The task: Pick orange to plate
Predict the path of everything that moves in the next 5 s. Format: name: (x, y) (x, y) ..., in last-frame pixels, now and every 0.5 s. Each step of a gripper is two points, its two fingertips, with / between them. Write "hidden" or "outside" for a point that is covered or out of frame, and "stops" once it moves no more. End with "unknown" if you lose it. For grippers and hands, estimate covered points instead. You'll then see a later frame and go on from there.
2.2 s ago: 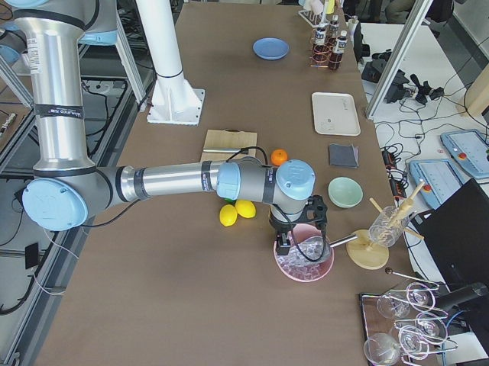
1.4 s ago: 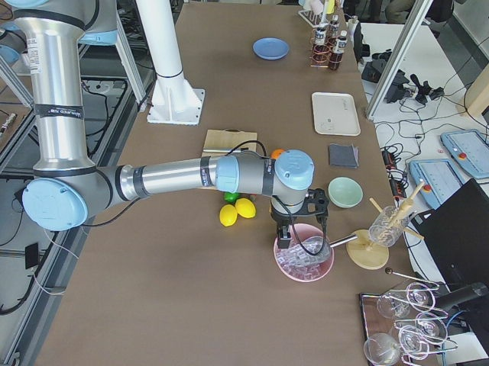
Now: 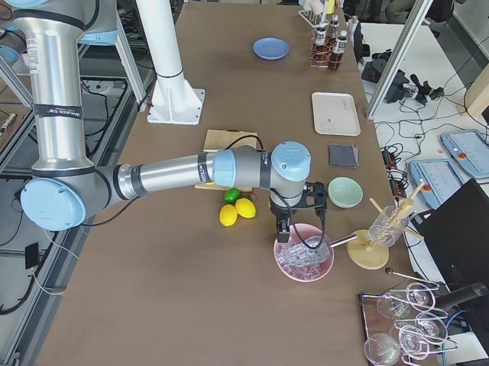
robot's left gripper: outside outside outside outside outside outside/(279, 2) (281, 19)/(278, 23) (278, 33)/(275, 38) (276, 39)/(272, 44) (274, 43)/(272, 46) (274, 46)/(274, 46)
robot's right gripper: (279, 211)/(281, 238) (281, 209)/(283, 236) (281, 209)/(283, 236) (280, 210)/(281, 237) (279, 209)/(280, 236) (281, 203)/(283, 230) (290, 190)/(290, 215) (292, 178)/(291, 202) (291, 172)/(290, 195) (293, 167)/(292, 189) (294, 165)/(293, 187)

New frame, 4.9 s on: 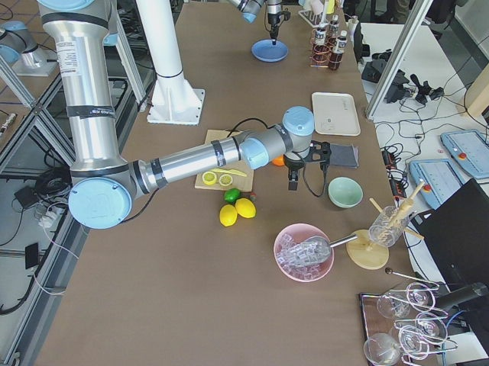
blue plate: (270, 50) (275, 52) (279, 54) (281, 65) (278, 88) (273, 99) (269, 107) stops
robot's left gripper: (274, 46)/(274, 46) (282, 39)/(281, 40) (287, 38)/(287, 38) (280, 59)/(280, 59) (272, 82)/(273, 82) (266, 94)/(267, 94) (262, 97)/(263, 97) (262, 93)/(266, 95) (270, 82)/(274, 84) (285, 61)/(285, 64) (292, 39)/(291, 44)
robot's right gripper: (294, 165)/(293, 187) (296, 163)/(295, 184) (296, 159)/(296, 180) (297, 148)/(296, 167) (296, 138)/(294, 155) (295, 139)/(294, 155) (294, 139)/(292, 156) (291, 141)/(290, 157) (284, 145)/(283, 160) (282, 148)/(282, 163) (280, 150)/(280, 164)

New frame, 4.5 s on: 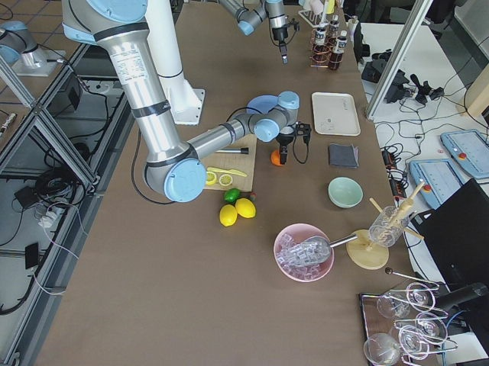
orange: (279, 157) (278, 157) (277, 152) (273, 135) (268, 119) (266, 106) stops
robot's left gripper: (285, 61)/(285, 64) (292, 39)/(291, 44) (296, 25)/(294, 30) (298, 10)/(293, 16) outside/(287, 3) outside outside outside outside outside outside
robot's right gripper: (282, 148)/(282, 163) (280, 150)/(280, 164) (278, 145)/(278, 156) (273, 121)/(272, 132) (264, 105)/(264, 115) (266, 101)/(266, 110) (269, 103)/(269, 112) (270, 99)/(269, 111) (269, 94)/(267, 105) (273, 112)/(273, 124) (288, 153)/(293, 170)

